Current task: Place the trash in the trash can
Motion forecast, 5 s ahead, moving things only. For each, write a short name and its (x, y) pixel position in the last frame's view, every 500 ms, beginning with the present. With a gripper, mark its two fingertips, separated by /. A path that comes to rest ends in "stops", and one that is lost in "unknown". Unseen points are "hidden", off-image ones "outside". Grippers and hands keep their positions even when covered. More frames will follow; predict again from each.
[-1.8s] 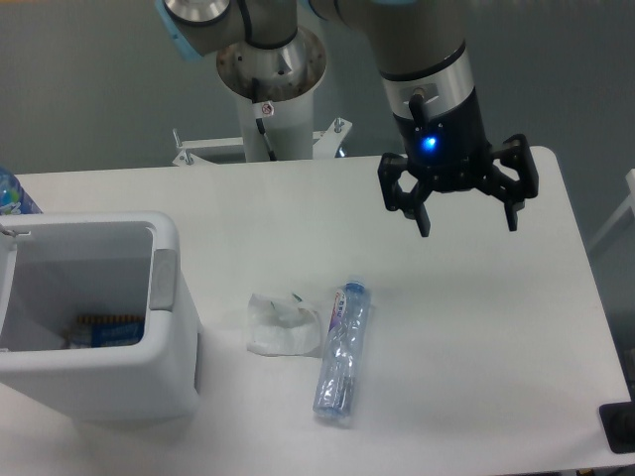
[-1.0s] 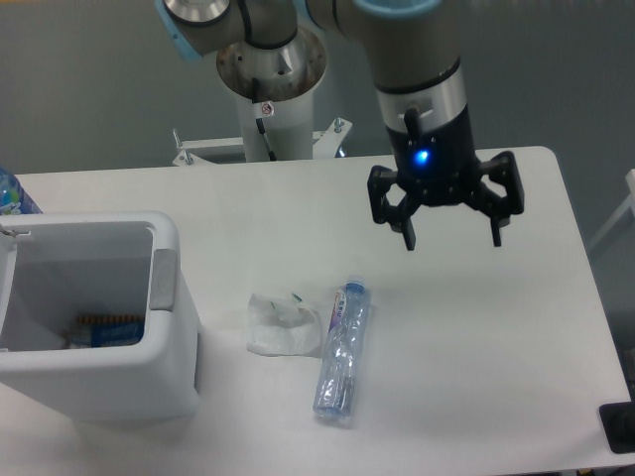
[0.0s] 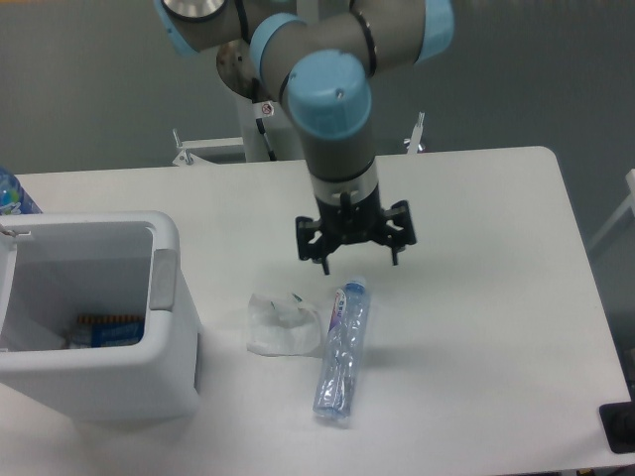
crumpled white plastic wrapper: (284, 326) (284, 326) (284, 326) (284, 326) (284, 326) (281, 327) (278, 327) (278, 324) (297, 330) (283, 312) (190, 284)
gripper: (390, 258)/(328, 266) (337, 284)/(282, 298) (317, 299)/(266, 316) (312, 300)/(262, 317) (304, 301)/(267, 314) (298, 305)/(279, 312) (293, 308)/(292, 308) (294, 307)/(294, 307) (321, 316)/(321, 316) (343, 288)/(343, 288) (234, 262)/(234, 262)

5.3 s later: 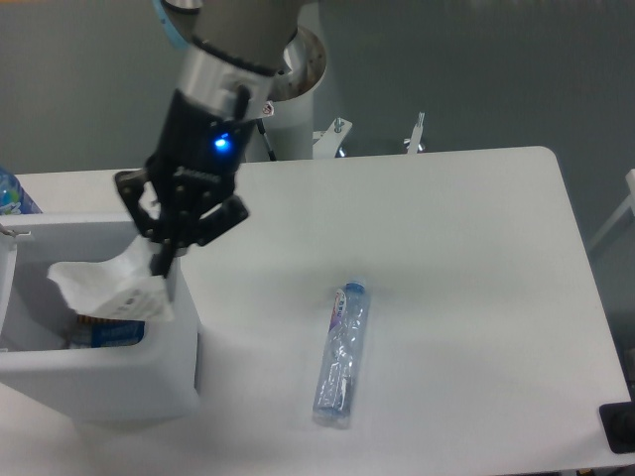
crumpled white plastic wrapper: (113, 284) (116, 300) (119, 317) (121, 330) stops
clear plastic bottle: (342, 351) (342, 351) (342, 351) (342, 351) (342, 351) (342, 351) (342, 351) (342, 351) (342, 351) (343, 352) (352, 362)
gripper: (163, 271)/(163, 271) (111, 278)/(106, 277) (165, 283)/(79, 266) (265, 293)/(184, 291) (368, 318)/(294, 328) (387, 372)/(323, 370) (374, 395)/(316, 392) (366, 401)/(310, 397) (362, 405)/(308, 401) (352, 405)/(319, 403) (380, 424)/(341, 423)

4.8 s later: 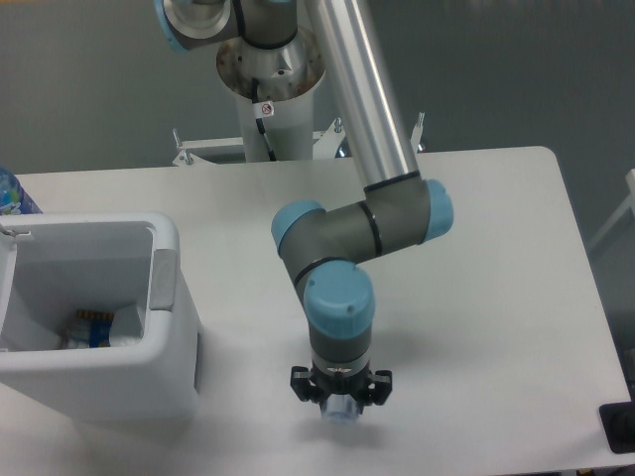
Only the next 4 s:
clear plastic bottle: (344, 353) (361, 374) (312, 337) (220, 302) (97, 301) (58, 319) (62, 329) (73, 334) (75, 335)
gripper: (356, 405)/(322, 403) (402, 428)/(355, 428) (355, 390)/(304, 388) (257, 347)/(202, 340) (129, 345)/(68, 334) (78, 368)/(17, 354) (104, 367)/(4, 341) (178, 339)/(75, 315) (402, 290)/(301, 288)

